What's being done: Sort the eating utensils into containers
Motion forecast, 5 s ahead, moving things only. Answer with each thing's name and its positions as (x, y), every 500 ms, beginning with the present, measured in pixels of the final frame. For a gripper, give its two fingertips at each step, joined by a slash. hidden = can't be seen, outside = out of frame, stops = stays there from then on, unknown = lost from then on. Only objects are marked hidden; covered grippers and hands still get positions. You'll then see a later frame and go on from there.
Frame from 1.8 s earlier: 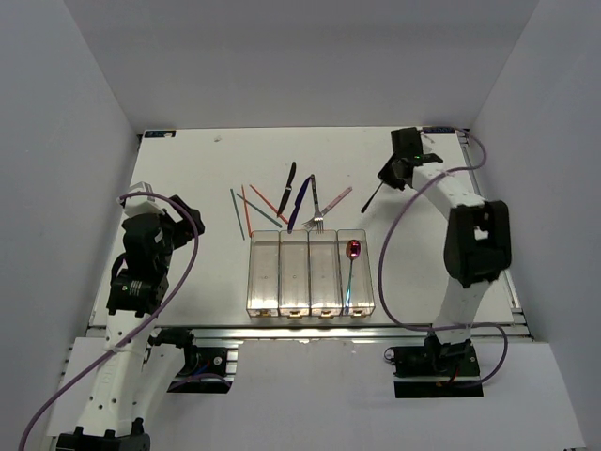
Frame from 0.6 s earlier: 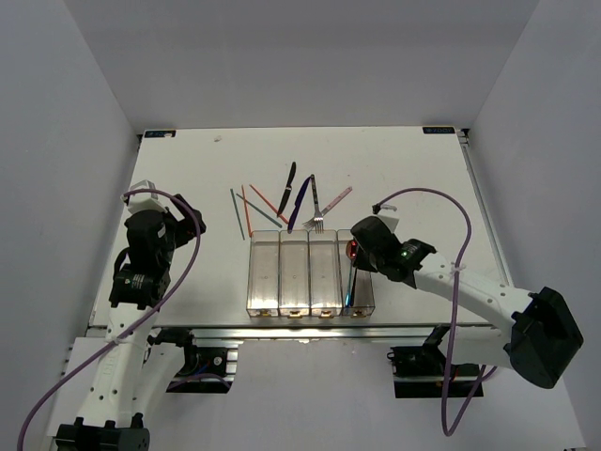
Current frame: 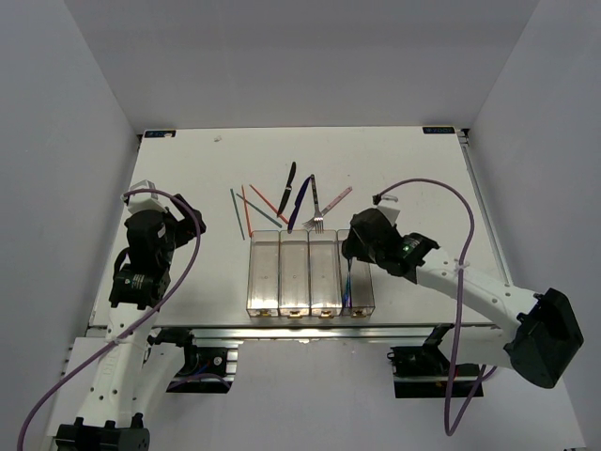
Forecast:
dark-handled fork: (316, 204) (316, 204) (316, 204) (319, 202) (320, 202) (319, 192) (329, 225) (334, 262) (328, 264) (326, 273) (326, 275)
robot's right gripper: (346, 244)/(367, 248) (327, 190)/(349, 196) (332, 197)/(348, 202) (315, 193)/(330, 194) (313, 198)/(323, 198) (318, 196)/(321, 196) (333, 198)/(336, 198) (331, 244)/(334, 244) (319, 252)/(333, 251) (308, 197)/(338, 201) (325, 205)/(350, 210)

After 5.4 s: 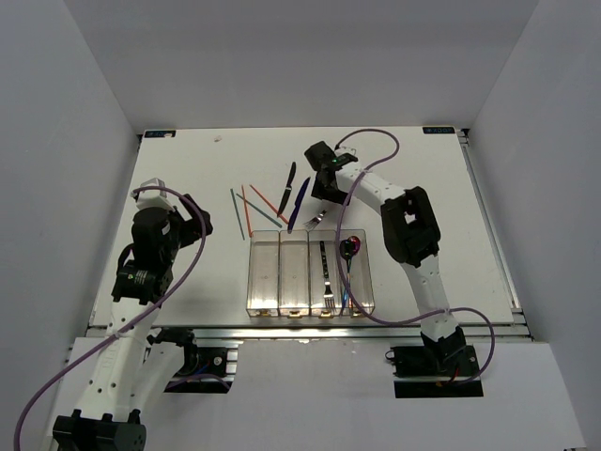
pink-handled fork: (328, 209) (334, 202) (335, 193) (327, 223) (322, 264) (317, 275) stops
robot's left gripper: (178, 224)/(207, 213) (179, 224)/(208, 214) (179, 224)/(208, 214) (179, 225)/(208, 214) (178, 225)/(207, 214) (184, 203)/(213, 191) (263, 165)/(289, 164) (273, 181)/(296, 183) (278, 179)/(296, 182) (282, 181)/(291, 183) (288, 186)/(290, 186)
robot's right gripper: (325, 198)/(344, 203) (339, 201)/(339, 201) (344, 164)/(346, 165) (325, 242)/(328, 242) (320, 249)/(323, 248) (311, 244)/(340, 240) (339, 231)/(370, 230) (340, 254)/(370, 250) stops

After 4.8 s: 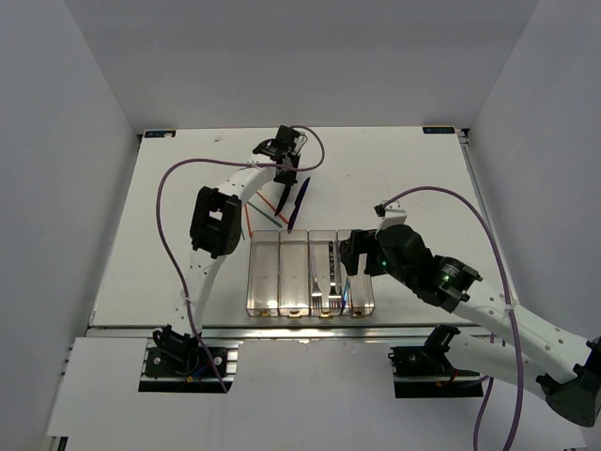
dark-handled steel knife: (285, 190) (286, 194) (286, 195) (284, 195) (283, 190) (283, 171) (288, 222) (296, 255) (295, 265) (300, 270) (303, 272)
robot's left gripper: (288, 185)/(290, 186) (288, 188)/(290, 189) (286, 189)/(288, 189) (284, 188)/(286, 188) (283, 184)/(285, 184) (282, 160)/(284, 159) (289, 214)/(291, 214) (295, 239)/(298, 238) (292, 245)/(295, 245) (283, 246)/(304, 244) (282, 180)/(310, 181)

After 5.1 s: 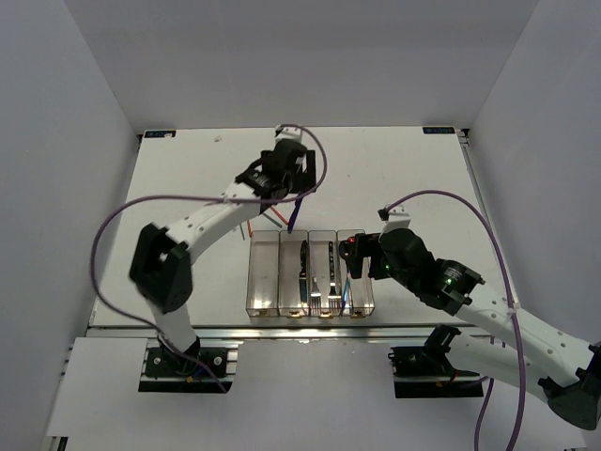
blue knife: (299, 204) (299, 204) (299, 204) (299, 204) (298, 203) (301, 197) (302, 182) (298, 196) (290, 232) (296, 257) (296, 260)
robot's left gripper: (282, 180)/(310, 181) (283, 201)/(301, 205) (288, 209)/(303, 213) (290, 214)/(300, 216) (293, 215)/(297, 216) (299, 203)/(302, 204) (299, 191)/(303, 192) (295, 175)/(299, 175) (301, 215)/(305, 215) (294, 273)/(298, 272) (295, 273)/(300, 273)

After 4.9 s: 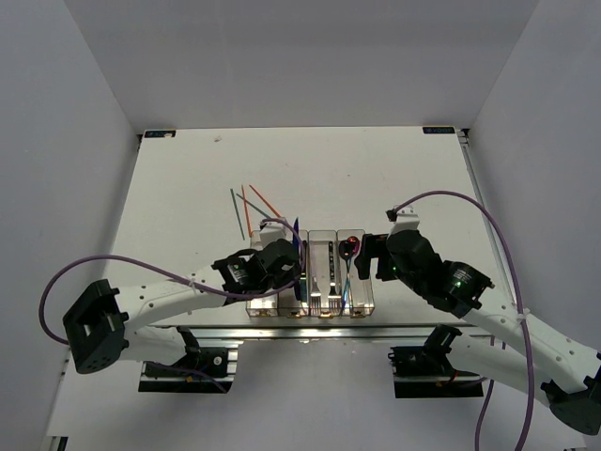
blue knife: (297, 259) (295, 265) (292, 271) (290, 276) stops
teal chopstick: (238, 214) (238, 214) (238, 214) (238, 214) (237, 214) (235, 214) (221, 201) (253, 231) (268, 260) (262, 272) (262, 273)
robot's left gripper: (295, 274)/(300, 273) (271, 257)/(302, 253) (210, 210)/(231, 198) (226, 216)/(244, 209) (227, 217)/(239, 211) (234, 210)/(234, 210) (215, 186)/(215, 186) (265, 229)/(265, 229) (267, 254)/(267, 254) (252, 254)/(271, 253) (235, 200)/(250, 195)
robot's right gripper: (356, 260)/(386, 256) (354, 260)/(385, 256) (346, 259)/(376, 254) (344, 262)/(373, 257) (342, 263)/(372, 257) (343, 264)/(372, 258) (344, 263)/(373, 258) (345, 264)/(374, 258) (345, 264)/(374, 258) stops

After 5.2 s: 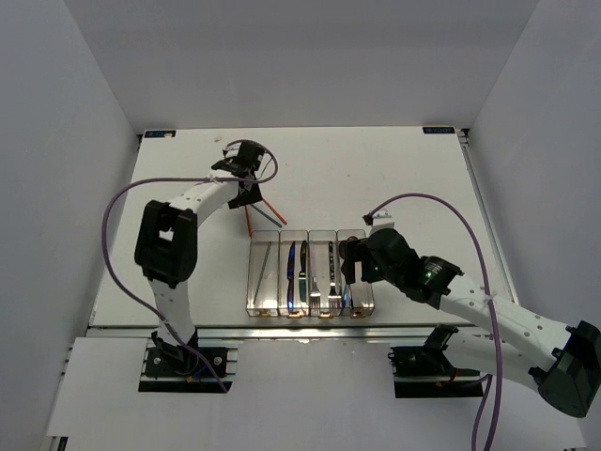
orange chopstick: (246, 210) (246, 210) (247, 209) (237, 201) (247, 204) (266, 252) (267, 269) (269, 274) stops
robot's left gripper: (238, 205)/(251, 202) (239, 211)/(250, 208) (247, 213)/(247, 213) (237, 205)/(237, 205) (256, 205)/(256, 205) (268, 258)/(268, 258) (259, 264)/(274, 264) (236, 221)/(265, 210) (247, 206)/(264, 195) (252, 221)/(265, 211) (255, 220)/(262, 215)
robot's right gripper: (342, 268)/(371, 262) (342, 268)/(371, 262) (342, 267)/(371, 261) (342, 267)/(370, 261) (347, 262)/(376, 258) (353, 256)/(383, 252) (354, 255)/(385, 252) (353, 257)/(383, 253) (351, 254)/(380, 250) stops

